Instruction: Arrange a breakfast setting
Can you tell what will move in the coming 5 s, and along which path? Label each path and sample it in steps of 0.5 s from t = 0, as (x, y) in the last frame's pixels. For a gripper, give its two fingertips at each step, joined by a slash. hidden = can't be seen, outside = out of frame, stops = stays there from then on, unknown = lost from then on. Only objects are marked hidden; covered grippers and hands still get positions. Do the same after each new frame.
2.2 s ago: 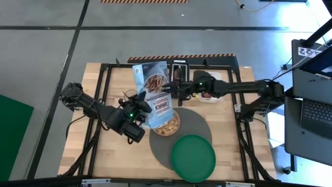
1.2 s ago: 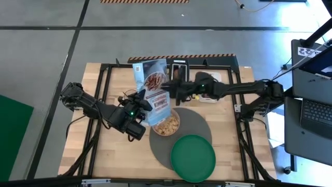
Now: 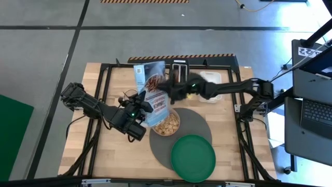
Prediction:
light blue cereal box: (152, 93) (152, 93) (153, 95) (153, 92) (151, 91) (148, 89) (150, 83) (155, 75) (157, 63) (151, 65) (146, 67)
robot's left gripper: (145, 91)/(144, 90) (144, 90)/(144, 90) (147, 91)/(146, 91) (147, 90)/(146, 90) (144, 88)/(144, 88) (139, 85)/(138, 85) (132, 78)/(132, 79) (132, 69)/(132, 70) (137, 65)/(137, 66) (133, 71)/(133, 72) (131, 71)/(131, 72)
robot's right gripper: (156, 88)/(156, 86) (163, 85)/(163, 83) (175, 91)/(175, 88) (191, 92)/(191, 89) (201, 95)/(201, 93) (201, 96)/(202, 94) (201, 97)/(201, 95) stops

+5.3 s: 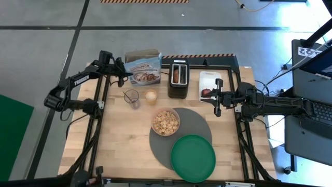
robot's left gripper: (133, 74)/(133, 75) (132, 71)/(132, 75) (128, 67)/(131, 74) (122, 68)/(125, 75) (123, 70)/(124, 73) (124, 71)/(124, 71) (128, 70)/(128, 70) (131, 70)/(131, 70) (132, 69)/(132, 69) (126, 68)/(126, 68) (125, 71)/(125, 71)
robot's right gripper: (201, 99)/(201, 97) (201, 99)/(201, 97) (201, 99)/(201, 97) (192, 96)/(192, 93) (171, 80)/(171, 77) (165, 67)/(165, 65) (162, 63)/(162, 61) (161, 64)/(161, 62) (161, 65)/(161, 63) (162, 64)/(162, 62) (160, 62)/(161, 59)

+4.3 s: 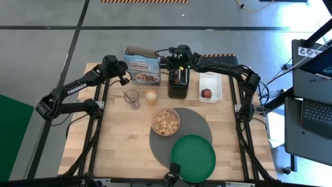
robot's left gripper: (128, 68)/(128, 68) (124, 70)/(124, 70) (125, 72)/(125, 72) (123, 70)/(123, 70) (123, 70)/(123, 70) (118, 69)/(118, 69) (117, 76)/(117, 76) (123, 80)/(123, 80) (127, 80)/(127, 80) stops
robot's right gripper: (161, 65)/(161, 63) (162, 63)/(162, 61) (161, 59)/(161, 57) (162, 66)/(162, 64) (160, 59)/(161, 57) (170, 67)/(169, 64) (177, 79)/(176, 77) (179, 74)/(177, 73) (176, 74)/(175, 74) (176, 72)/(176, 72) (181, 74)/(181, 74)

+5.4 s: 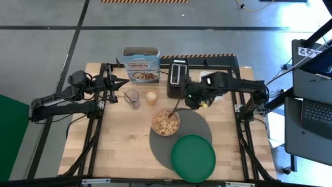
robot's right gripper: (189, 92)/(189, 92) (194, 125)/(194, 125) (200, 144)/(200, 144) (203, 158)/(203, 158) (207, 157)/(207, 157) (206, 157)/(205, 155) (197, 131)/(196, 130) (194, 104)/(194, 104) (195, 91)/(196, 91) (209, 59)/(210, 58) (208, 64)/(219, 54)

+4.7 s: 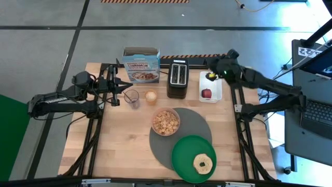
robot's right gripper: (212, 59)/(216, 55) (210, 65)/(219, 59) (199, 77)/(204, 72) (199, 77)/(204, 72) (198, 81)/(205, 84) (207, 91)/(215, 93) (208, 89)/(216, 92) (205, 89)/(215, 91) (203, 89)/(214, 91) (202, 92)/(214, 93) (205, 92)/(210, 93)

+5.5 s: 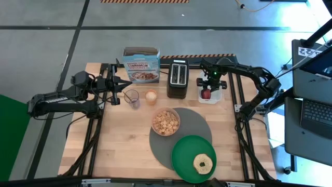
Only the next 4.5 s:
red apple: (206, 94) (206, 89) hidden hidden hidden hidden hidden (197, 115) (200, 130) (200, 142)
robot's right gripper: (204, 91)/(209, 92) (205, 88)/(210, 88) (202, 80)/(207, 79) (200, 78)/(206, 76) (199, 80)/(204, 77) (194, 86)/(200, 82) (197, 101)/(203, 98) (197, 120)/(202, 116) (202, 135)/(206, 129) (203, 147)/(206, 141)

